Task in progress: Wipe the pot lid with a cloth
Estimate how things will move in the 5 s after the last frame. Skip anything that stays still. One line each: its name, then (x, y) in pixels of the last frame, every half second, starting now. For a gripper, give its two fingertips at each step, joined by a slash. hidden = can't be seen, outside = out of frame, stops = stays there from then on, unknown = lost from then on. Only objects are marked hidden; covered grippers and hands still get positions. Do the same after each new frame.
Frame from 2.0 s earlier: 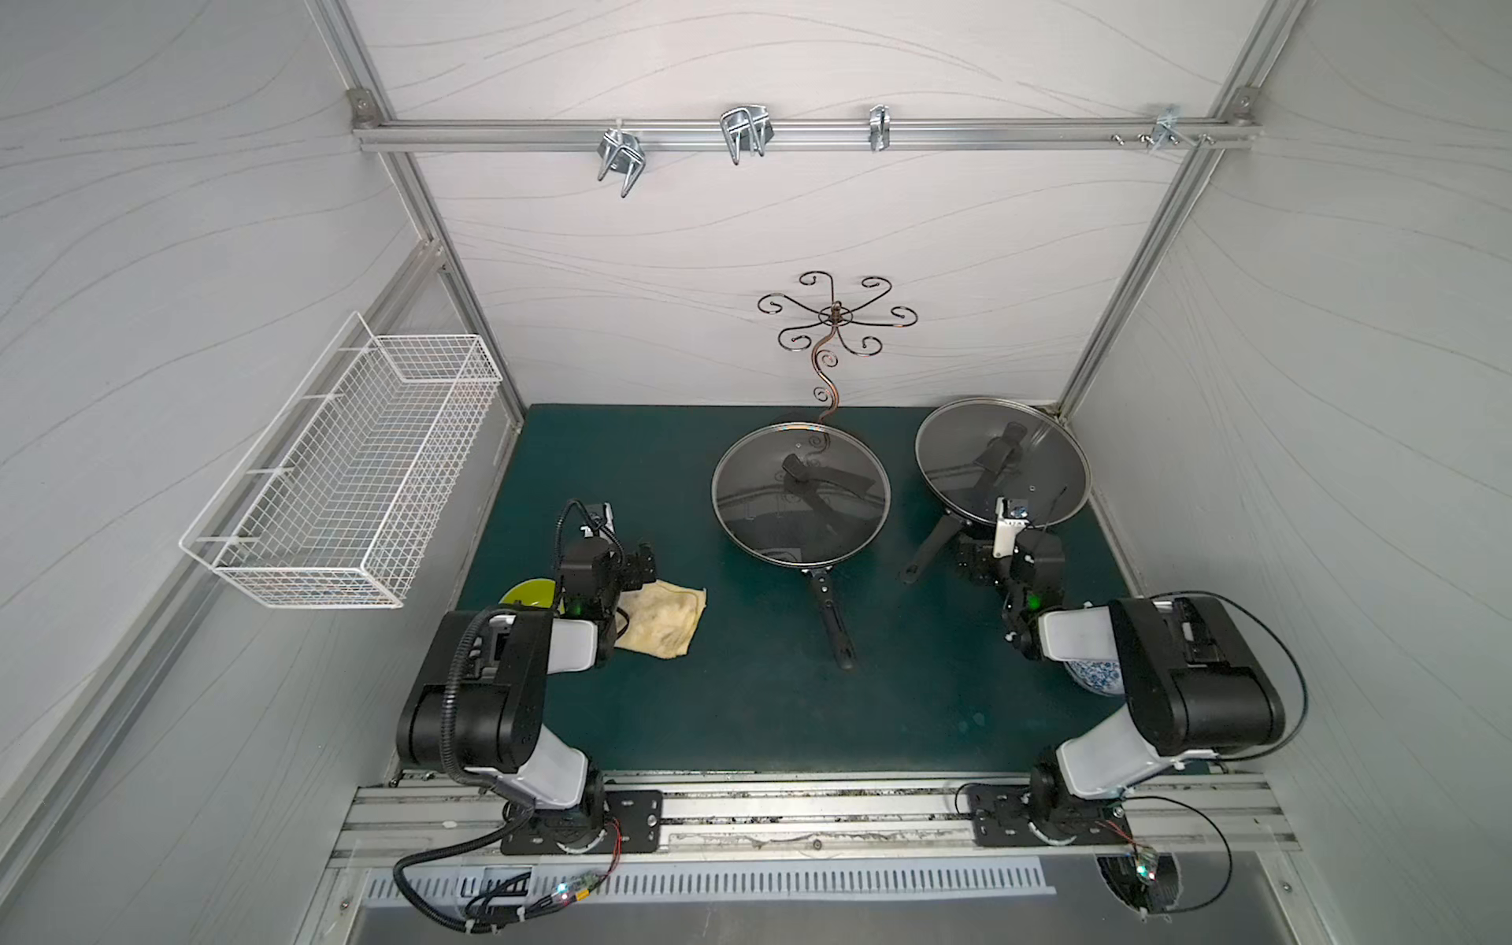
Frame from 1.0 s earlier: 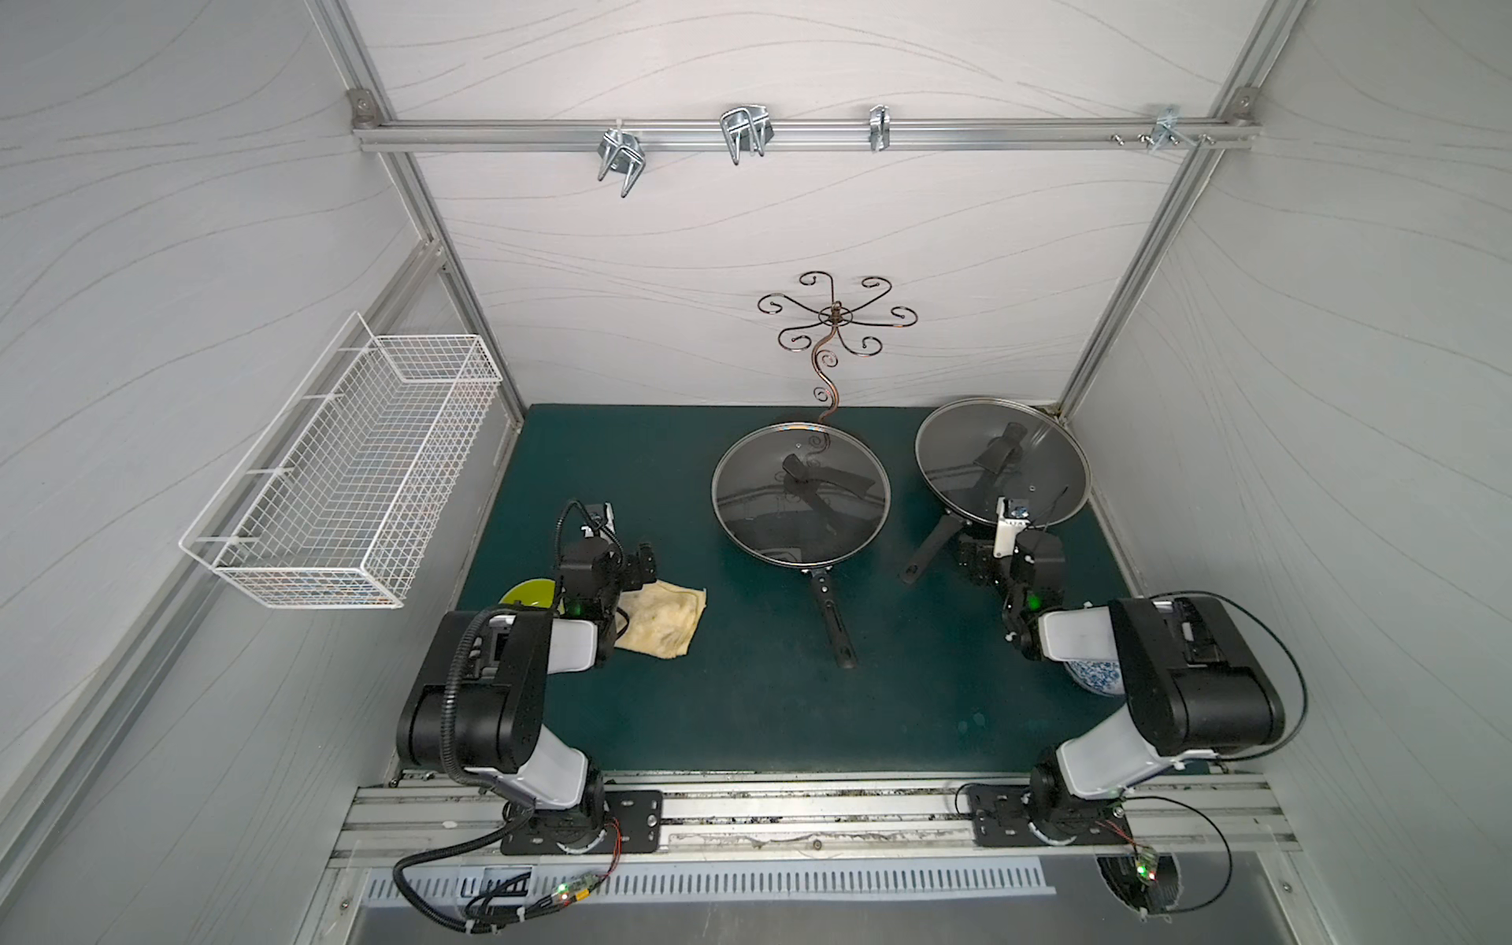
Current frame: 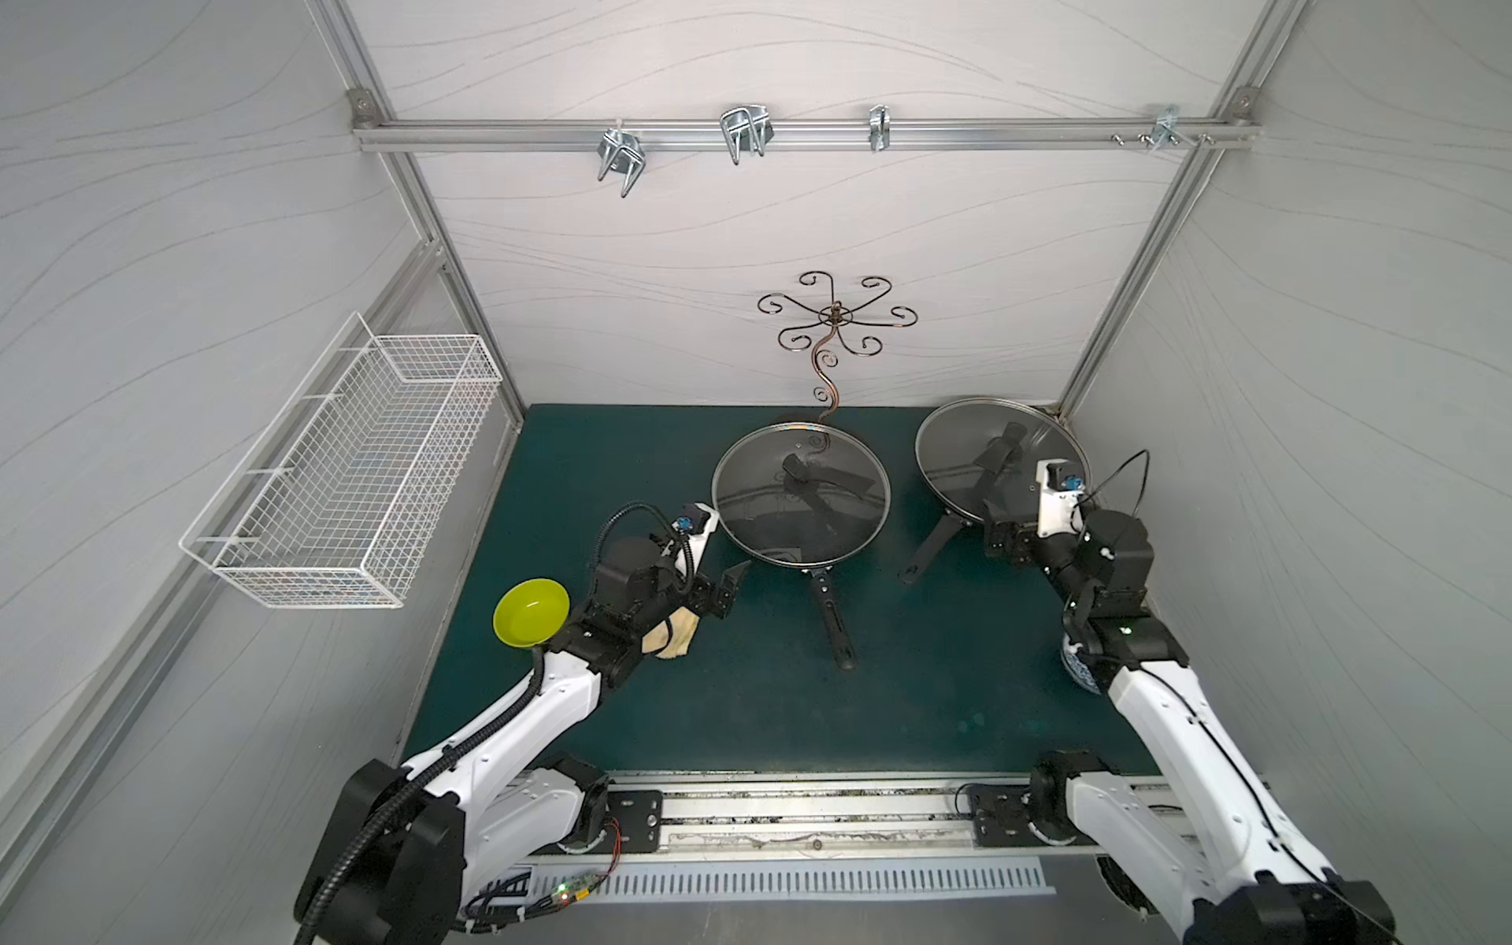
glass pot lid: (1002, 463) (1002, 463) (1002, 463) (1001, 463) (999, 465) (997, 477) (995, 484) (995, 484) (994, 479) (991, 452) (950, 448)
robot's left gripper: (701, 533)/(750, 564) (742, 538)/(781, 585) (737, 522)/(781, 563) (736, 520)/(780, 559) (725, 515)/(773, 552) (720, 522)/(768, 558) (719, 525)/(767, 561) (717, 526)/(765, 561) (680, 539)/(736, 555) (628, 578)/(688, 563) (604, 636)/(650, 594)
robot's right gripper: (986, 504)/(1050, 498) (1015, 449)/(1077, 468) (992, 432)/(1048, 456) (985, 439)/(1022, 451) (996, 453)/(1014, 458) (993, 474)/(1011, 476) (992, 474)/(1013, 476) (990, 482)/(1007, 483) (990, 477)/(1008, 478) (996, 451)/(1015, 452) (941, 458)/(959, 455)

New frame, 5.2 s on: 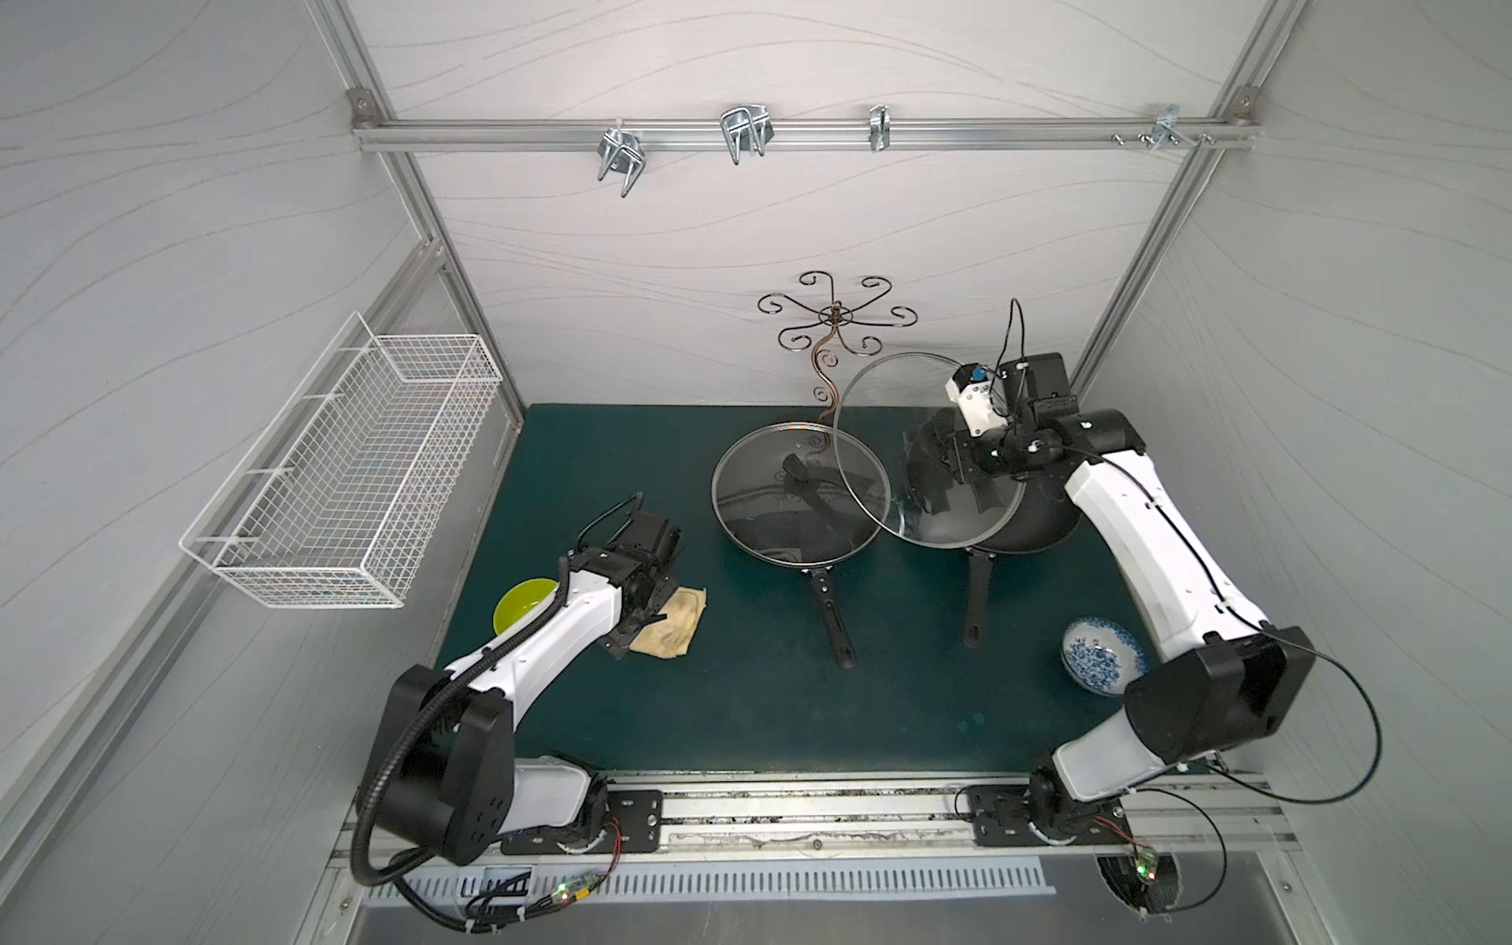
glass pot lid: (931, 449) (935, 453) (930, 456) (912, 453) (859, 432) (833, 439) (826, 442) (825, 448) (826, 440) (828, 417) (827, 407)
yellow cloth: (657, 619) (655, 619) (650, 615) (650, 588) (693, 487) (789, 458) (821, 448) (790, 400) (766, 394) (795, 446) (828, 484)
robot's left gripper: (618, 636)/(653, 593) (632, 644)/(659, 606) (647, 629)/(647, 629) (636, 593)/(638, 591) (686, 481)/(688, 480) (792, 466)/(793, 467) (827, 454)/(829, 456) (788, 380)/(790, 381) (768, 392)/(771, 392) (798, 450)/(800, 450) (837, 494)/(839, 496)
robot's right gripper: (938, 459)/(956, 456) (943, 464)/(961, 459) (950, 467)/(969, 462) (926, 470)/(940, 468) (889, 440)/(891, 446) (858, 451)/(855, 459) (852, 452)/(848, 460) (847, 464)/(843, 472) (849, 455)/(844, 461) (857, 430)/(853, 437) (854, 418)/(852, 427)

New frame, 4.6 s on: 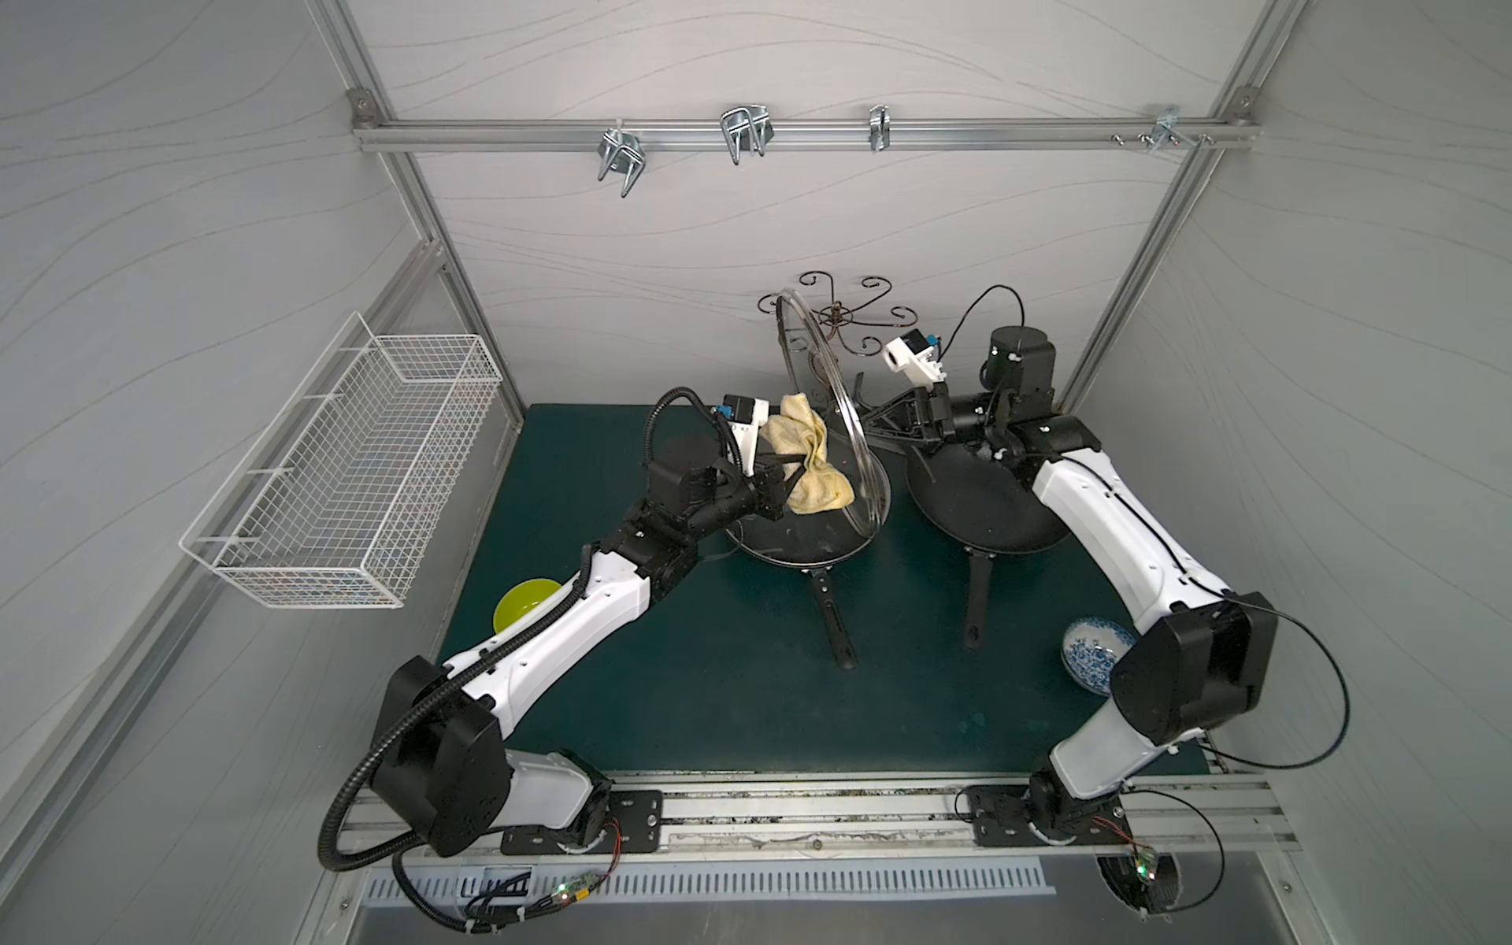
glass pot lid: (829, 411) (827, 406) (822, 413) (823, 402) (824, 391) stops
yellow cloth: (806, 456) (834, 491) (810, 413) (811, 424) (812, 435) (813, 447) (814, 413) (816, 379) (803, 350) (779, 350) (800, 423)
robot's left gripper: (807, 460)/(809, 460) (840, 490)/(841, 492) (820, 413)/(822, 414) (784, 338)/(787, 338) (782, 383)/(785, 383) (823, 451)/(825, 452) (852, 465)/(854, 466) (851, 406)/(854, 407) (809, 323)/(811, 324) (789, 349)/(791, 349) (814, 433)/(816, 433)
robot's right gripper: (856, 426)/(852, 434) (853, 417)/(852, 427) (848, 426)/(847, 435) (844, 439)/(841, 448) (843, 427)/(838, 435) (852, 394)/(847, 403) (856, 387)/(852, 397) (854, 395)/(850, 405) stops

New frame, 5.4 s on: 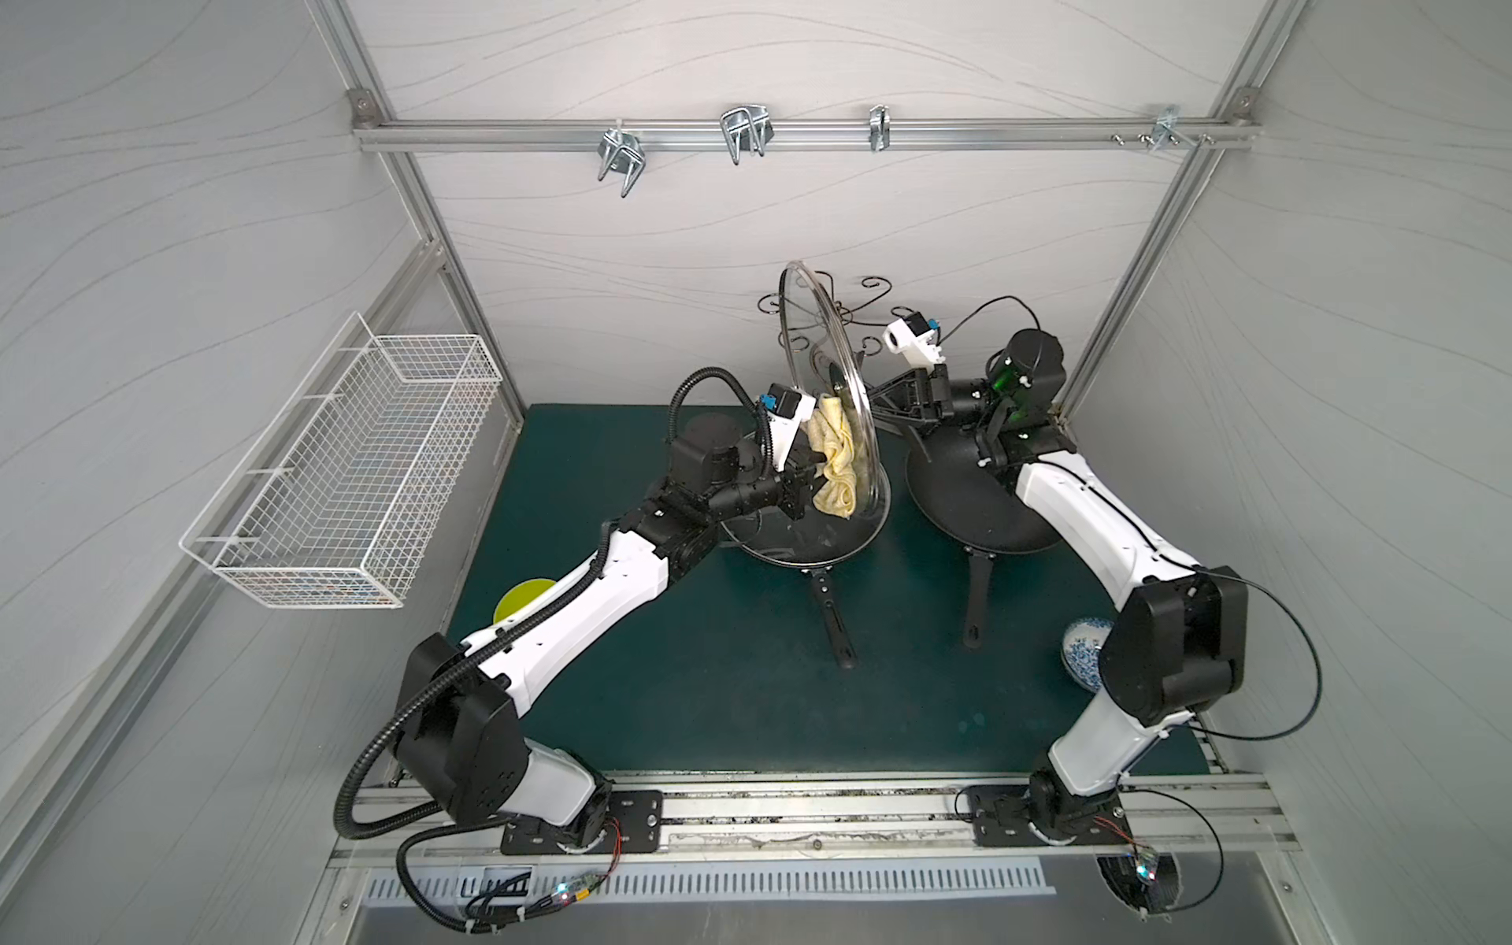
glass pot lid: (829, 385) (828, 389) (824, 394) (828, 394) (841, 396) (860, 422) (889, 457) (910, 487) (909, 495) (897, 506) (880, 534)
yellow cloth: (829, 456) (839, 450) (825, 396) (797, 381) (766, 401) (762, 419) (828, 443) (849, 478) (840, 502) (829, 503) (811, 484)
robot's left gripper: (846, 461)/(847, 462) (857, 461)/(859, 463) (840, 389)/(843, 391) (810, 355)/(813, 356) (753, 406)/(756, 406) (754, 409)/(757, 411) (825, 439)/(827, 442) (841, 471)/(843, 473) (833, 495)/(835, 498) (827, 504)/(829, 506) (804, 482)/(807, 483)
robot's right gripper: (854, 403)/(848, 411) (850, 403)/(846, 412) (846, 409)/(842, 418) (843, 414)/(838, 423) (876, 394)/(875, 404) (884, 428)/(889, 436) (905, 461)/(916, 466) (916, 501)/(933, 500) (901, 504)/(918, 498) (899, 507)/(915, 498) (895, 549)/(907, 534)

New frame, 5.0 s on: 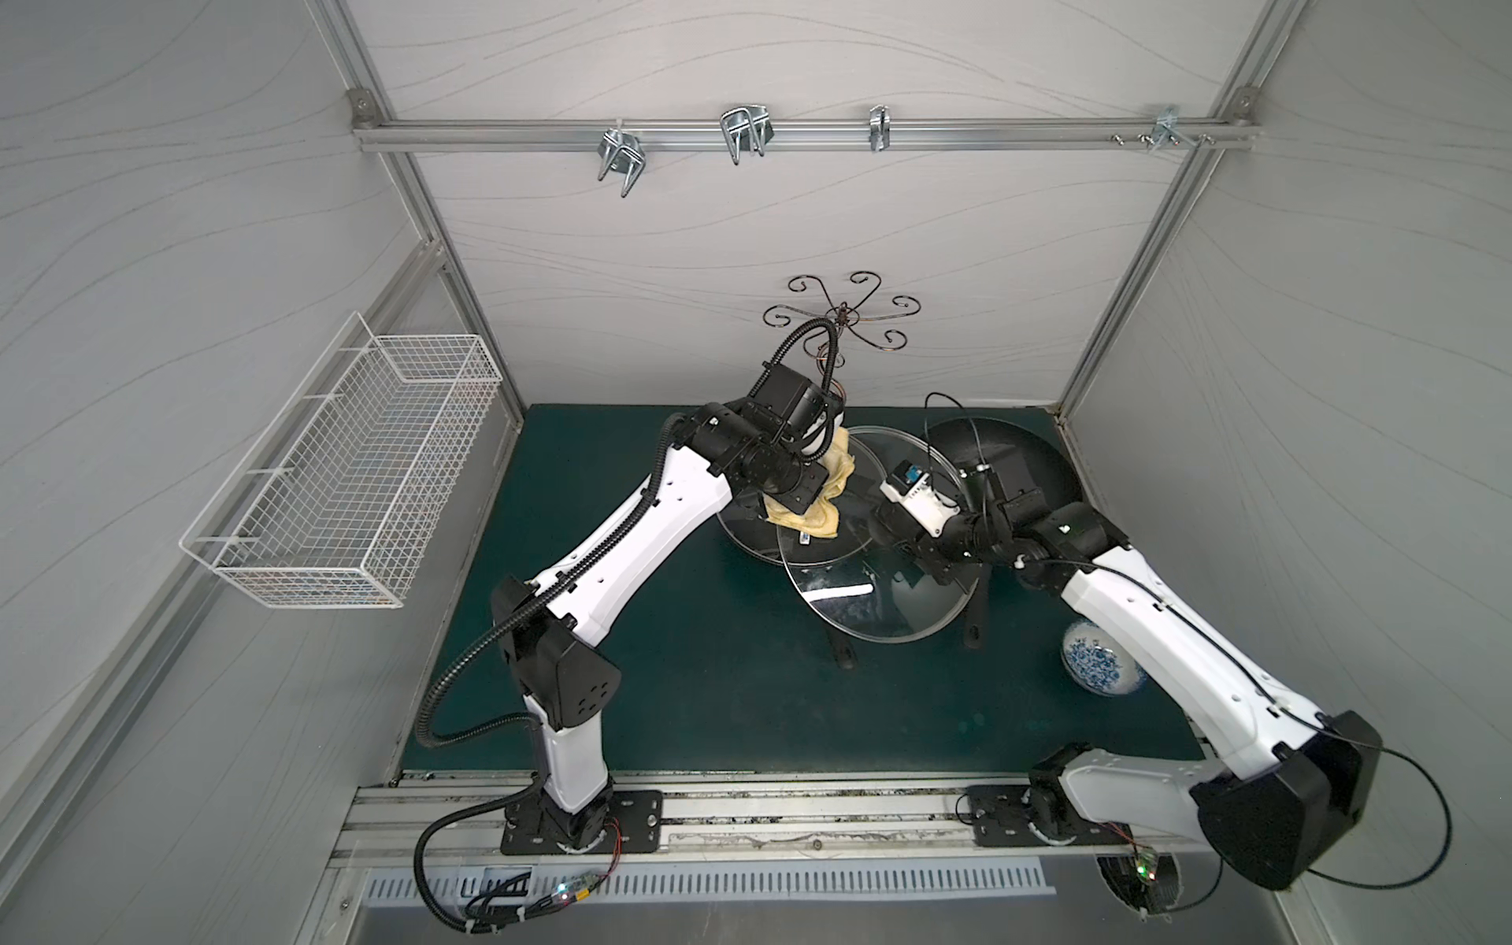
glass pot lid: (881, 534) (865, 532) (838, 539) (833, 533) (852, 503) (869, 464) (869, 450) (872, 454) (877, 475) (870, 507) (842, 539)
yellow cloth: (810, 484) (815, 484) (841, 485) (829, 478) (810, 475) (828, 494) (865, 515) (859, 516) (826, 505) (815, 475) (832, 469)
robot's left gripper: (805, 484)/(807, 485) (811, 481)/(813, 482) (838, 489)/(840, 491) (837, 482)/(839, 484) (788, 462)/(790, 464) (810, 488)/(812, 489) (855, 506)/(857, 508) (840, 509)/(842, 511) (801, 492)/(803, 494) (799, 461)/(801, 463) (822, 453)/(824, 455)
robot's right gripper: (896, 547)/(909, 532) (885, 550)/(891, 529) (864, 549)/(867, 527) (855, 550)/(858, 528) (874, 523)/(885, 504) (887, 481)/(903, 467) (887, 468)/(904, 459) (883, 471)/(901, 461) (893, 497)/(908, 483) (888, 529)/(897, 508) (862, 555)/(864, 532)

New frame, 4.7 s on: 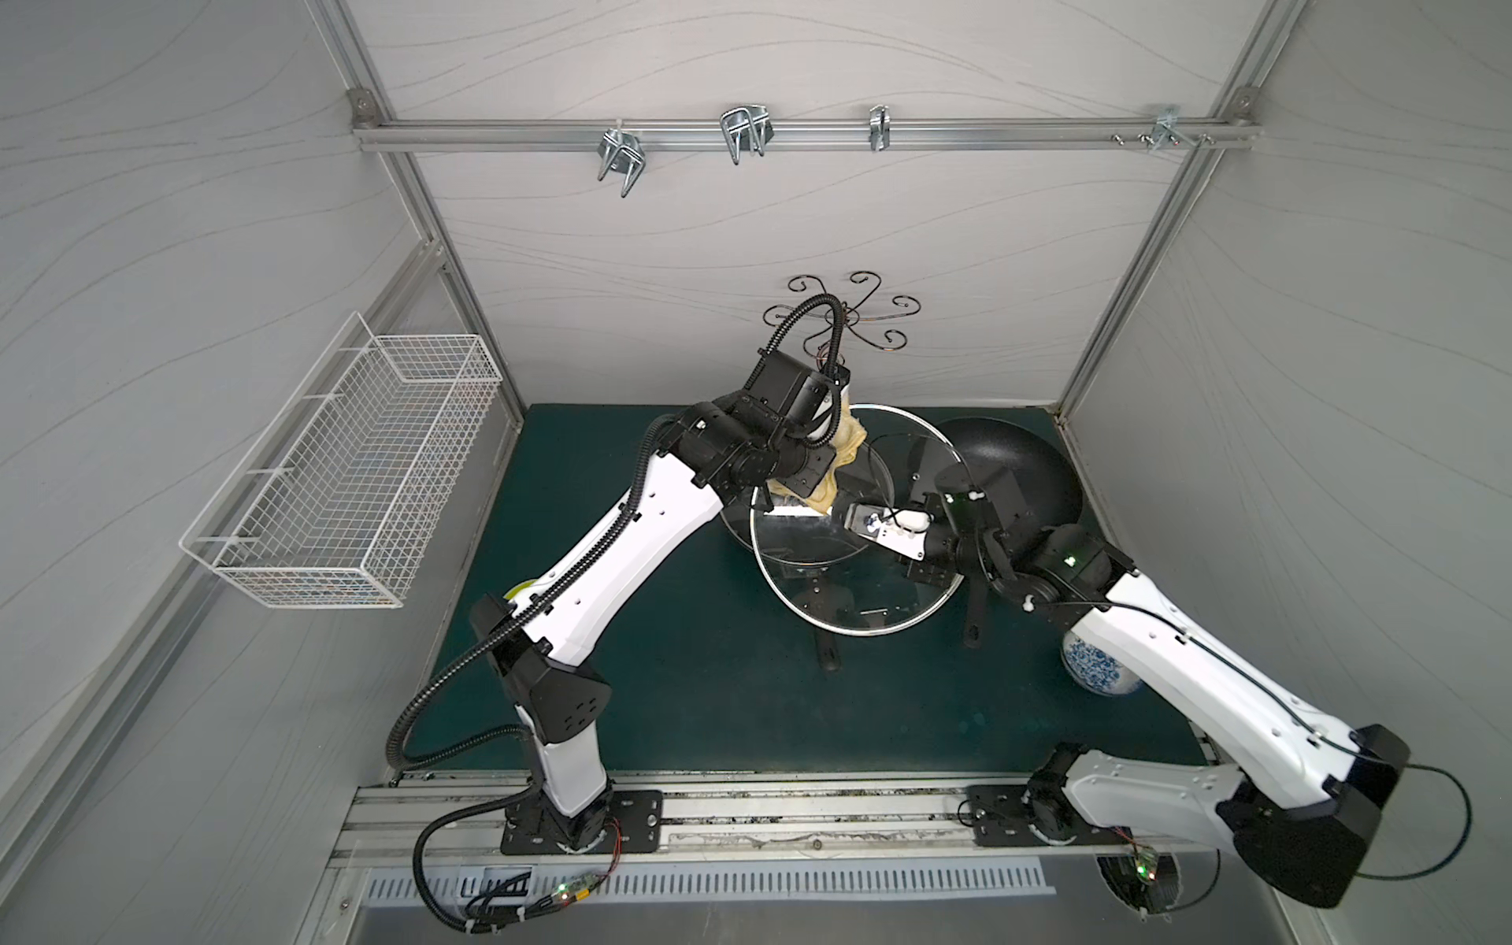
glass pot lid: (862, 520) (829, 552) (817, 555) (855, 496) (893, 442) (891, 425) (885, 447) (882, 478) (860, 516) (844, 538) (857, 515)
yellow cloth: (817, 461) (842, 475) (847, 470) (816, 460) (823, 475) (869, 497) (854, 482) (824, 458) (836, 450) (857, 461) (839, 453)
robot's left gripper: (806, 449)/(809, 451) (834, 466)/(837, 469) (842, 469)/(845, 471) (801, 452)/(804, 454) (797, 463)/(800, 465) (859, 494)/(862, 495) (839, 489)/(842, 491) (806, 462)/(809, 463) (826, 446)/(828, 447) (865, 479)/(867, 481) (835, 452)/(838, 453)
robot's right gripper: (883, 539)/(889, 516) (851, 562)/(851, 539) (848, 554)/(849, 531) (876, 514)/(885, 493) (898, 459)/(916, 446) (897, 442)/(916, 433) (900, 457)/(919, 448) (899, 499)/(913, 482) (882, 536)/(887, 513) (864, 551)/(866, 528) (879, 527)/(886, 506)

